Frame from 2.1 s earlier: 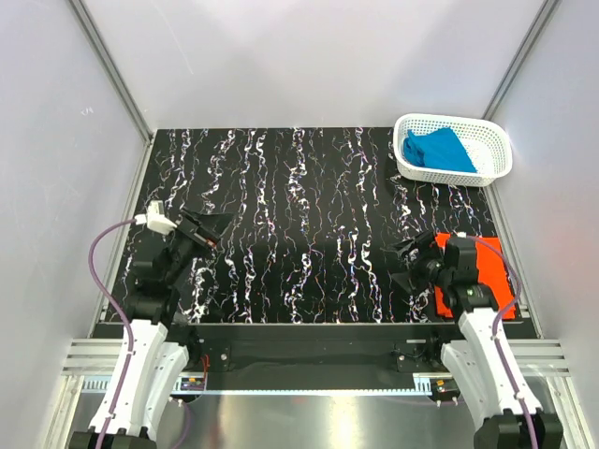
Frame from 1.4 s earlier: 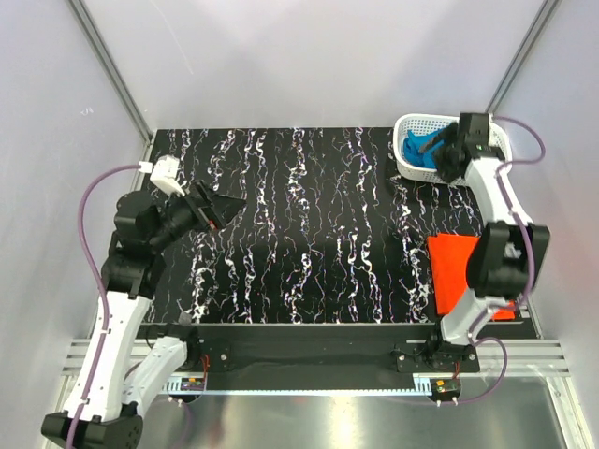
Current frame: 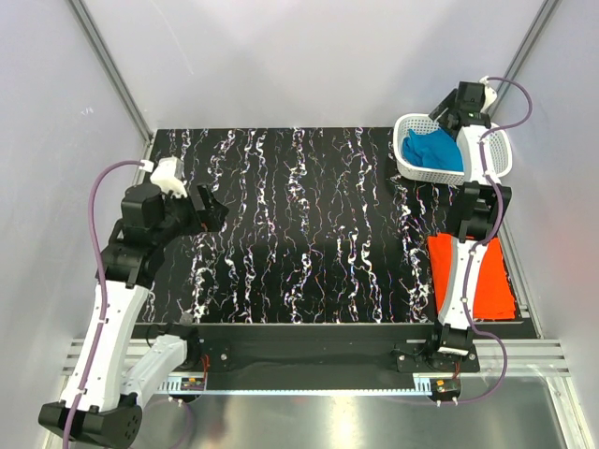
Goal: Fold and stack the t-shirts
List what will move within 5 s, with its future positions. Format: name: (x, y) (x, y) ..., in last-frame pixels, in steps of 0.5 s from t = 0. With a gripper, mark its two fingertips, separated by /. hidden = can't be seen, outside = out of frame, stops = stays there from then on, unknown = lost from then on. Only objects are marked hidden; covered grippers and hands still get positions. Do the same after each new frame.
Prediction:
blue t-shirt: (437, 152) (437, 152) (436, 151) (434, 140) (422, 108) (373, 141) (321, 248) (320, 259) stops
robot's left gripper: (195, 210)/(227, 208) (187, 229)/(220, 225) (183, 230)/(217, 225) (186, 229)/(220, 224) (192, 231)/(223, 225) (192, 224)/(222, 221) (219, 245)/(239, 232) (255, 275)/(271, 265) (258, 276)/(269, 270) (262, 276)/(274, 270) (269, 274)/(272, 272)
robot's right gripper: (435, 119)/(451, 133) (424, 140)/(441, 149) (424, 156)/(432, 160) (431, 135)/(431, 135) (449, 54)/(449, 54) (368, 60)/(368, 60) (369, 228)/(379, 238) (348, 250)/(362, 254) (313, 239)/(329, 239) (298, 232)/(310, 230) (297, 232)/(303, 231)

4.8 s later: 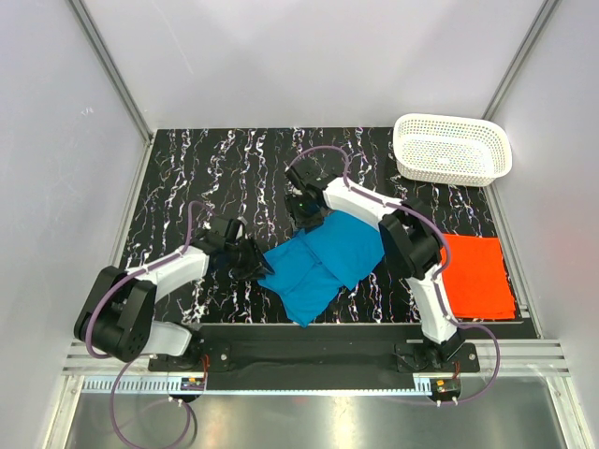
blue t-shirt: (320, 259) (321, 260) (293, 250) (291, 247) (272, 242) (266, 236) (290, 237) (280, 215) stops
robot's left gripper: (267, 275)/(273, 272) (269, 271)/(269, 271) (238, 206)/(238, 206) (169, 198)/(169, 198) (153, 188)/(153, 188) (123, 194)/(123, 194) (196, 131)/(196, 131) (210, 137)/(211, 137) (192, 194)/(209, 189) (203, 284)/(220, 271) (201, 302)/(209, 292)
robot's right gripper: (295, 234)/(306, 232) (310, 228)/(310, 228) (343, 177)/(343, 177) (423, 183)/(423, 183) (405, 197)/(405, 197) (439, 210)/(439, 210) (408, 163)/(408, 163) (376, 162)/(380, 162) (377, 193)/(400, 193) (370, 227)/(392, 232) (368, 235)/(390, 241)

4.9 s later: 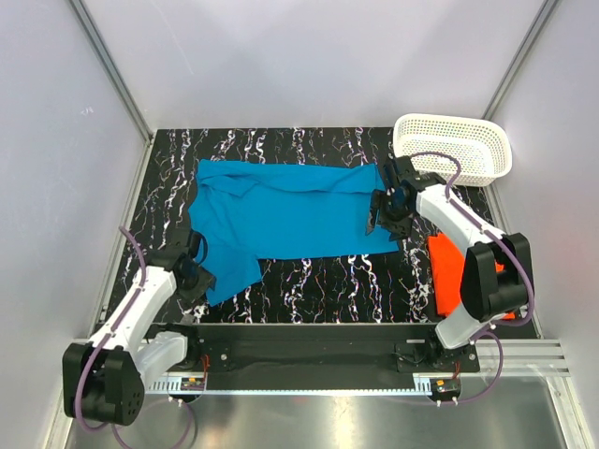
blue t-shirt: (281, 218) (281, 218) (281, 218) (283, 216) (284, 215) (288, 212) (269, 153) (241, 114) (244, 154) (280, 181) (250, 167)
robot's left gripper: (202, 300)/(210, 289) (205, 305)/(211, 297) (209, 298)/(209, 298) (222, 274)/(222, 274) (225, 268)/(225, 268) (222, 247)/(222, 247) (188, 92)/(188, 92) (114, 13)/(114, 13) outside outside (34, 15)/(34, 15)
robot's right gripper: (368, 234)/(389, 239) (369, 238)/(390, 244) (380, 241)/(397, 251) (389, 244)/(399, 254) (391, 241)/(396, 247) (392, 241)/(392, 241) (395, 129)/(395, 129) (418, 79)/(418, 79) (464, 67)/(464, 67) (447, 59)/(447, 59) (474, 67)/(474, 67)

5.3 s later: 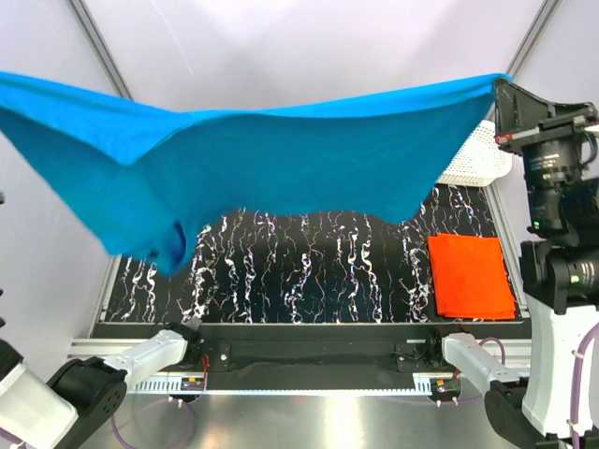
blue t-shirt: (229, 158) (294, 224) (302, 229) (288, 203) (241, 101) (260, 142) (271, 182) (275, 199) (269, 163) (260, 87) (248, 69)
robot's left gripper: outside (141, 67)/(141, 67) (191, 158)/(191, 158) (186, 118)/(186, 118) outside (119, 100)/(119, 100) (151, 254)/(151, 254) (165, 251)/(165, 251) (169, 139)/(169, 139) outside outside
robot's right gripper: (501, 76)/(501, 76) (435, 92)/(435, 92) (383, 153)/(383, 153) (368, 123)/(368, 123) (374, 31)/(374, 31) (381, 114)/(381, 114) (372, 222)/(372, 222) (376, 242)/(376, 242) (370, 148)/(370, 148) (399, 31)/(399, 31) (419, 11)/(419, 11)

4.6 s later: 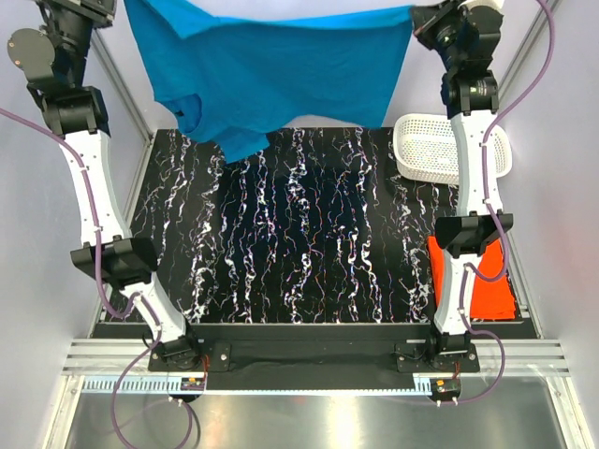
blue t-shirt: (259, 65) (244, 70) (242, 113) (247, 109) (252, 86) (264, 77) (254, 84) (267, 146) (284, 194) (290, 207) (294, 215)
robot's left gripper: outside outside outside outside outside outside outside (153, 128)/(153, 128) (195, 228)/(195, 228) (181, 283)/(181, 283) (183, 279)/(183, 279)
robot's right gripper: (412, 10)/(412, 10) (433, 1)/(433, 1) (465, 10)/(465, 10) (451, 18)/(451, 18) (452, 2)/(452, 2) outside (410, 3)/(410, 3) (387, 130)/(387, 130) (370, 236)/(370, 236) (389, 258)/(389, 258) (404, 264)/(404, 264)

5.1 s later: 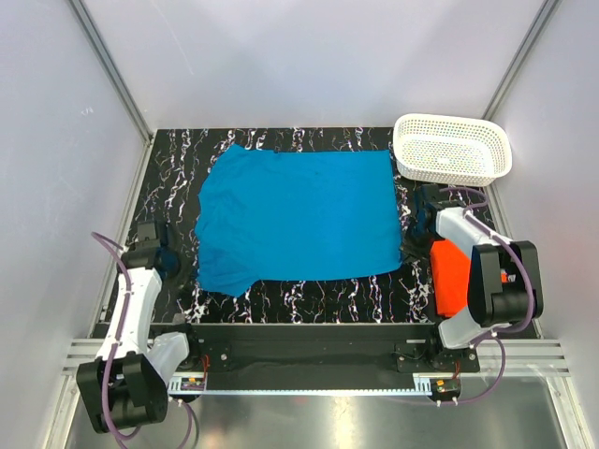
blue t-shirt: (296, 217) (296, 217) (296, 207) (298, 201) (299, 196) (298, 194) (294, 189) (266, 131) (205, 210) (291, 245) (299, 224)
robot's left gripper: (195, 275)/(195, 275) (196, 265)/(196, 265) (198, 224)/(198, 224) (201, 187)/(201, 187) (207, 176)/(207, 176) (213, 176)/(213, 176) (207, 147)/(207, 147) (144, 48)/(144, 48) (2, 105)/(2, 105) (167, 63)/(167, 63) (197, 141)/(197, 141)
robot's right gripper: (402, 261)/(402, 261) (400, 267)/(400, 267) (401, 250)/(401, 250) (400, 226)/(400, 226) (399, 218)/(399, 218) (399, 218)/(399, 218) (397, 203)/(397, 203) (412, 121)/(412, 121) (468, 120)/(468, 120) (411, 121)/(411, 121) (378, 147)/(378, 147)

